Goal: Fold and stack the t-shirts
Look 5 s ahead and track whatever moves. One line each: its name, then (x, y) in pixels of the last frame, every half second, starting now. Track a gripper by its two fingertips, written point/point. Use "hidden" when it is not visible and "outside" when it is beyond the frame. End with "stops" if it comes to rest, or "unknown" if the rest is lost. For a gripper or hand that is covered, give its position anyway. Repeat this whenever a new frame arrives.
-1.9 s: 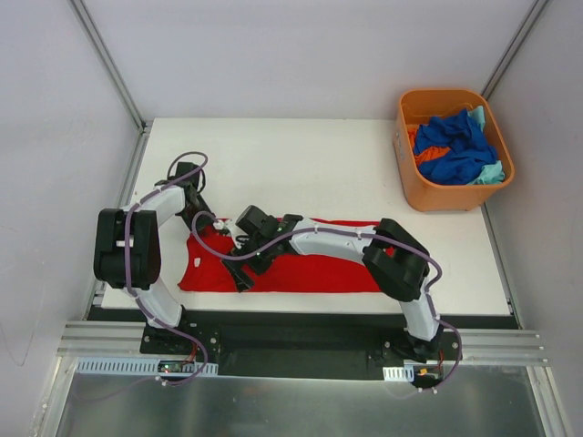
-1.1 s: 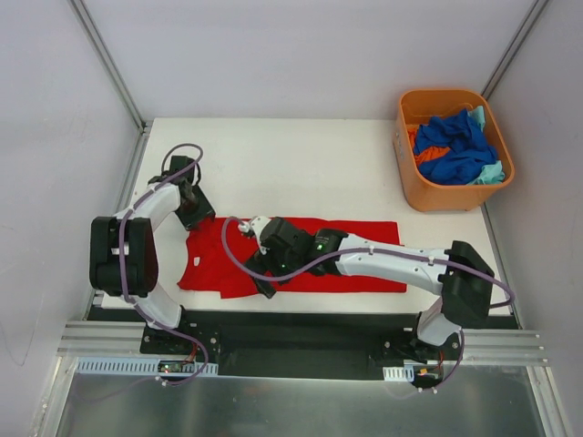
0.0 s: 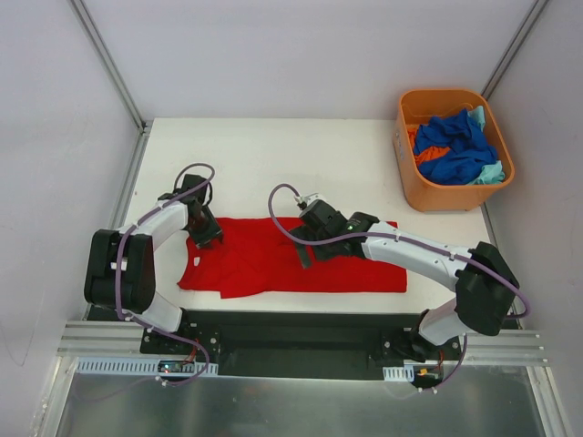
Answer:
red t-shirt: (291, 257) (291, 257) (291, 256) (291, 254) (290, 253) (293, 251) (292, 238) (301, 224) (302, 217) stops
robot's left gripper: (213, 246)/(220, 241) (212, 239)/(218, 235) (215, 232)/(215, 232) (205, 214)/(207, 214) (193, 218)/(220, 202) (231, 257)/(258, 243) (253, 198)/(275, 181) (296, 162)/(314, 145) (292, 154)/(310, 136) (251, 132)/(278, 118) (244, 292)/(271, 282)
robot's right gripper: (304, 260)/(332, 248) (306, 260)/(334, 248) (308, 260)/(336, 248) (311, 260)/(339, 247) (326, 250)/(355, 240) (346, 243)/(374, 242) (323, 266)/(352, 260) (287, 298)/(312, 283) (308, 276)/(336, 263) (337, 275)/(367, 270) (330, 289)/(355, 286)

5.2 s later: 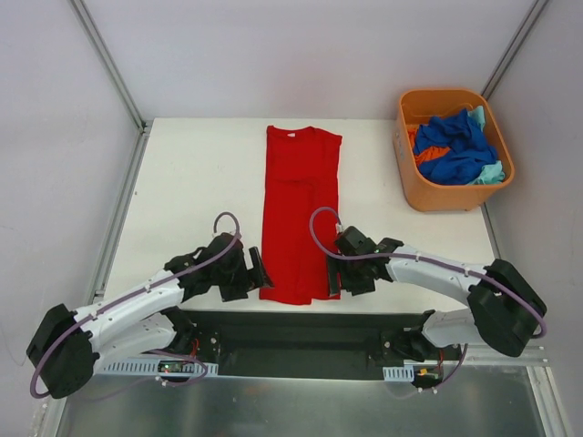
red t-shirt: (301, 215) (301, 215) (301, 213) (302, 203) (303, 191) (303, 187) (303, 187) (303, 187) (303, 187) (304, 197) (307, 229)
robot's left gripper: (248, 294)/(272, 285) (257, 293)/(267, 289) (267, 296)/(268, 295) (276, 272)/(276, 272) (275, 206)/(276, 206) (273, 190)/(274, 189) (257, 189)/(280, 174) (248, 231)/(272, 218) (264, 237)/(273, 232) (268, 242)/(269, 241) (267, 248)/(268, 248)
robot's right gripper: (329, 294)/(351, 293) (332, 294)/(341, 294) (333, 298)/(334, 298) (337, 275)/(337, 275) (334, 215)/(334, 215) (331, 195)/(332, 195) (322, 191)/(347, 195) (329, 227)/(355, 233) (330, 232)/(342, 236) (334, 240)/(334, 240) (335, 269)/(335, 269)

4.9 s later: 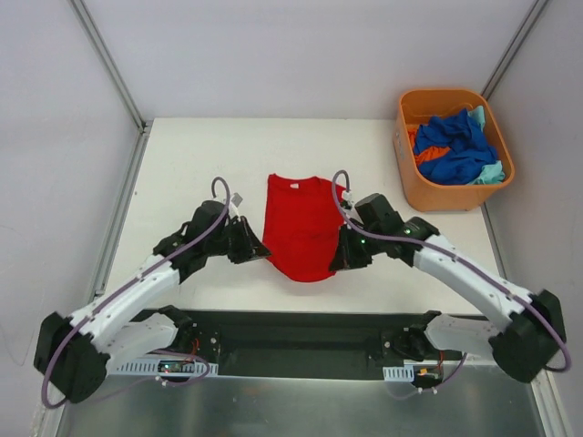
red t-shirt: (304, 227) (313, 237) (315, 234) (316, 230) (316, 226) (316, 226) (318, 227) (315, 222) (242, 183) (196, 163) (178, 157)
robot's left gripper: (268, 252)/(269, 251) (270, 225)/(271, 225) (280, 198)/(281, 198) (287, 191)/(287, 191) (268, 196)/(294, 185) (268, 217)/(294, 207) (278, 219)/(299, 211) (285, 211)/(286, 210) (205, 176)/(206, 175) (159, 153)/(161, 152) (128, 143)/(155, 132)
robot's right gripper: (331, 269)/(331, 269) (350, 253)/(350, 253) (357, 232)/(357, 232) (359, 220)/(359, 220) (351, 210)/(375, 221) (318, 237)/(340, 242) (326, 240)/(347, 252) (341, 228)/(365, 234) (375, 219)/(406, 224) (384, 217)/(415, 224) (387, 222)/(418, 231)

